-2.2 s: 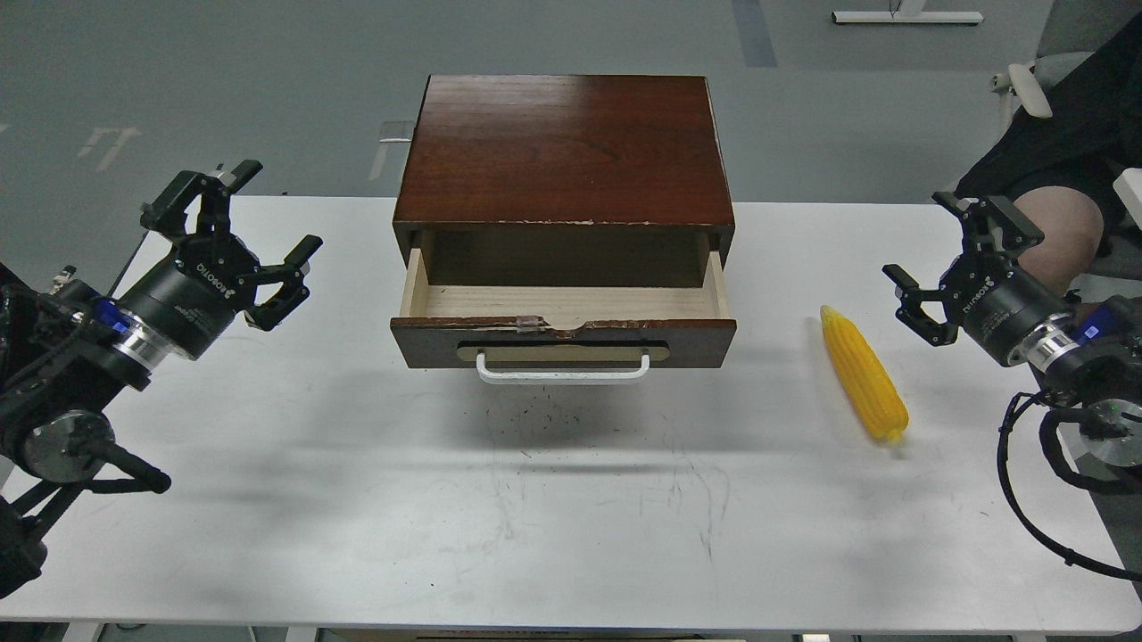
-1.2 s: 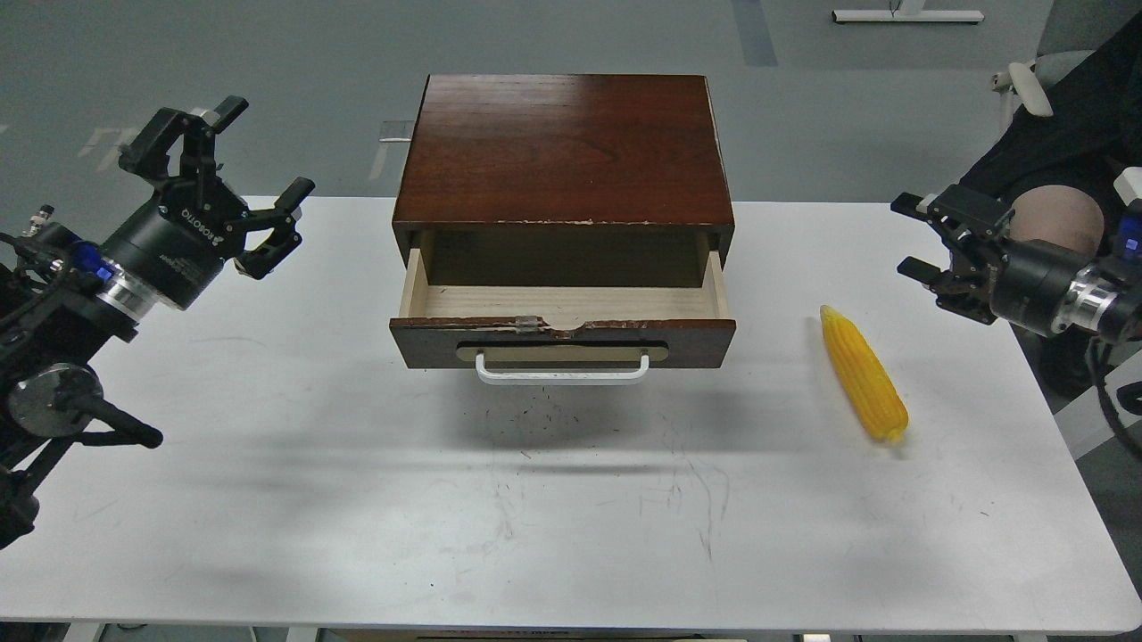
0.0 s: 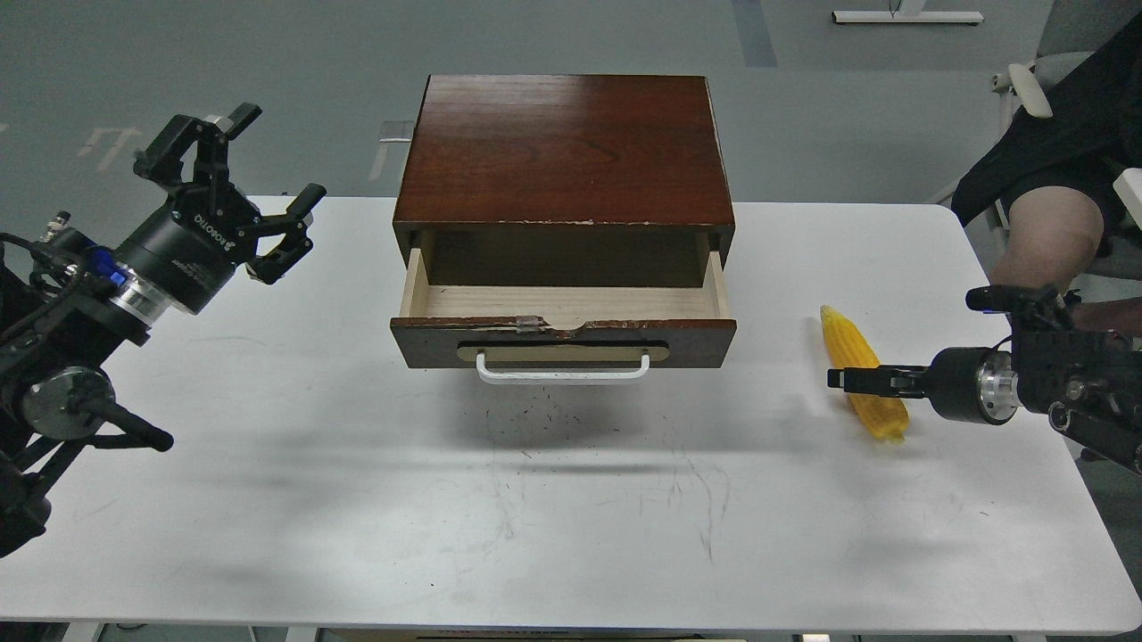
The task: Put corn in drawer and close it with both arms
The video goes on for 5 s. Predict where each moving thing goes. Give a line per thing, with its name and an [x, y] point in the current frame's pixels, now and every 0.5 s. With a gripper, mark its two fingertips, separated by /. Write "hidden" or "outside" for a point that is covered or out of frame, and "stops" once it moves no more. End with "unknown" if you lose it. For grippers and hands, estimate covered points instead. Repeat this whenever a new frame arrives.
yellow corn cob: [864, 374] [844, 280] [713, 154] [542, 206] [543, 277] [548, 298] stops
robot's left gripper: [241, 101]/[307, 174] [239, 101]/[305, 174] [239, 99]/[305, 173] [221, 93]/[288, 167] [219, 91]/[286, 166] [218, 90]/[286, 165] [224, 93]/[292, 167] [231, 92]/[295, 166] [422, 73]/[437, 128] [699, 347]/[697, 344] [622, 434]/[622, 434]
robot's right gripper: [838, 379]/[862, 380] [854, 321]/[858, 321] [692, 124]/[698, 121] [534, 252]/[536, 240] [560, 311]/[567, 257] [542, 312]/[554, 236] [586, 54]/[646, 46] [852, 106]/[842, 170] [900, 169]/[864, 235] [895, 179]/[861, 245] [899, 186]/[865, 252]

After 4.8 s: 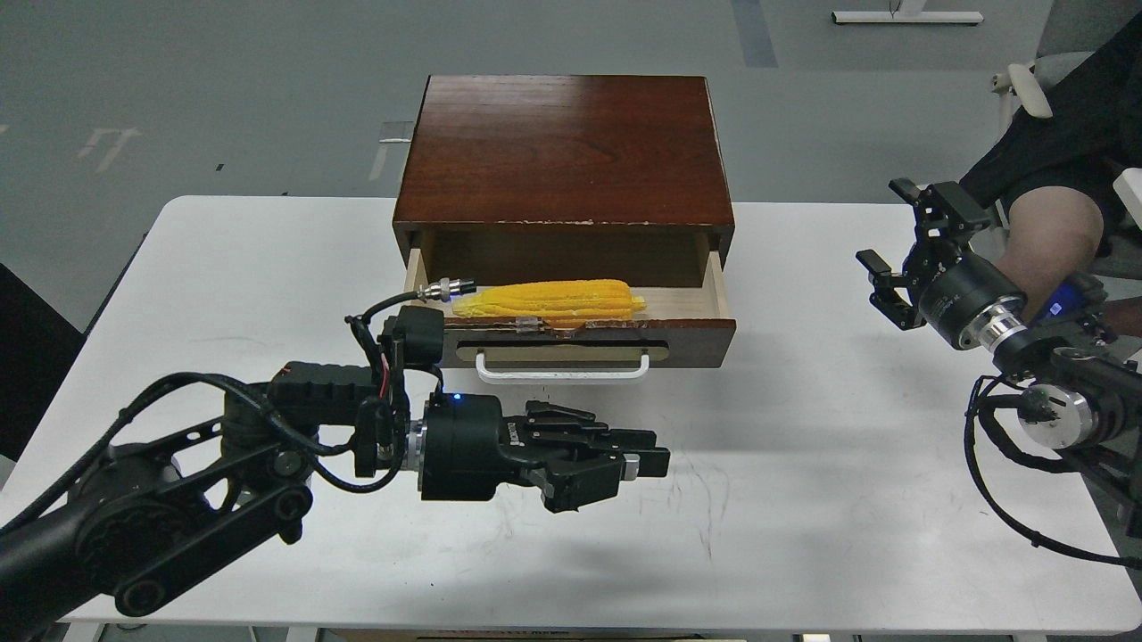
yellow corn cob: [551, 303] [551, 303] [551, 303] [550, 293] [548, 278] [548, 272] [548, 252] [548, 239] hidden hidden hidden
wooden drawer with white handle: [562, 314] [562, 314] [562, 314] [561, 306] [560, 296] [560, 289] [560, 275] [562, 265] [562, 256] stops
robot's left gripper: [654, 453]/[654, 453] [588, 408]/[588, 408] [568, 382]/[568, 382] [557, 371]/[557, 371] [546, 353]/[546, 353] [535, 345]/[535, 345] [520, 325]/[520, 325] [506, 309]/[506, 309] [500, 294]/[500, 294] [505, 289]/[505, 289] [449, 196]/[461, 253]

